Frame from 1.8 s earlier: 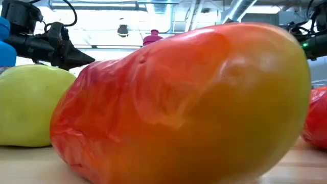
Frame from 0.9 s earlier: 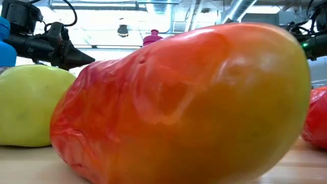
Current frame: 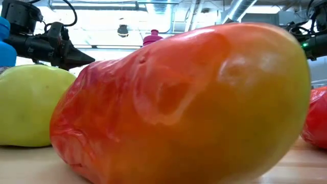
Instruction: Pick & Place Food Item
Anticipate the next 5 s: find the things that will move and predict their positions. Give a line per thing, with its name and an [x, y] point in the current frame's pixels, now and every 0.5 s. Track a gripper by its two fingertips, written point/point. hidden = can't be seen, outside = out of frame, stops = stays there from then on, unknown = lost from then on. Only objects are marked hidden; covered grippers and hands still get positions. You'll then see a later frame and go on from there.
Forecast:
robot's left gripper: [95, 63]/[95, 63] [95, 63]/[95, 63] [95, 62]/[95, 62] [97, 53]/[97, 53] [95, 29]/[95, 29] outside outside outside [171, 10]/outside [172, 29]/[169, 15] [164, 35]/[162, 21]

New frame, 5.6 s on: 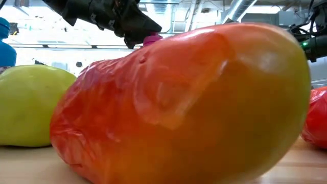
pink bottle: [153, 74] [153, 74] [152, 39] [134, 57] [124, 68] hidden hidden hidden hidden hidden hidden
robot's left gripper: [161, 38]/[161, 30] [162, 33]/[162, 30] [150, 3]/[150, 0] [133, 25]/[135, 25] [122, 43]/[124, 43] [125, 57]/[127, 57] [120, 65]/[122, 65] [123, 59]/[129, 59] [123, 25]/[132, 22] [90, 9]/outside [40, 14]/outside

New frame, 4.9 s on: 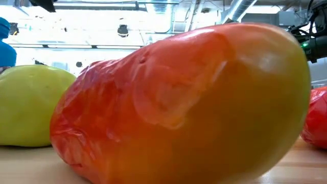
blue bottle: [1, 70] [1, 70] [1, 70] [2, 69] [3, 68] [40, 51] [93, 44] [107, 61] [99, 80] hidden hidden
robot's left gripper: [52, 13]/outside [19, 16]/outside [0, 24]/outside outside outside [27, 1]/outside [81, 17]/[82, 15] [96, 41]/[98, 40] [95, 58]/[97, 58] [96, 63]/[97, 64] [97, 62]/[100, 62]

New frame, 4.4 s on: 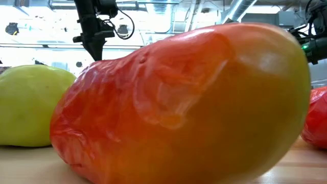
robot's left gripper: [97, 62]/[99, 62] [97, 62]/[99, 62] [96, 61]/[103, 61] [88, 19]/[88, 6] outside outside outside outside outside outside outside

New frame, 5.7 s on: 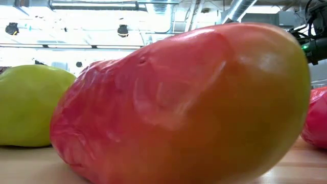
yellow bottle: hidden [71, 13] [84, 30] [85, 56] [81, 71] [79, 80] [80, 85] stops
robot's left gripper: outside outside outside [78, 25]/[80, 24] [83, 43]/[85, 43] [79, 51]/[82, 51] [79, 60]/[82, 60] [80, 60]/[82, 59] [82, 57]/[88, 56] [88, 15]/[93, 11] outside
robot's right gripper: [255, 70]/[256, 71] [255, 70]/[256, 71] [255, 70]/[256, 71] [255, 70]/[256, 71] [255, 70]/[256, 71] [255, 70]/[256, 71] [255, 70]/[256, 71] [255, 70]/[256, 71] [255, 70]/[256, 71] [253, 58]/[253, 58] [255, 7]/[254, 14]

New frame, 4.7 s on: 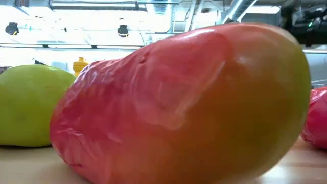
robot's right gripper: [255, 37]/[255, 37] [247, 2]/[246, 18] outside outside outside outside outside outside outside outside outside

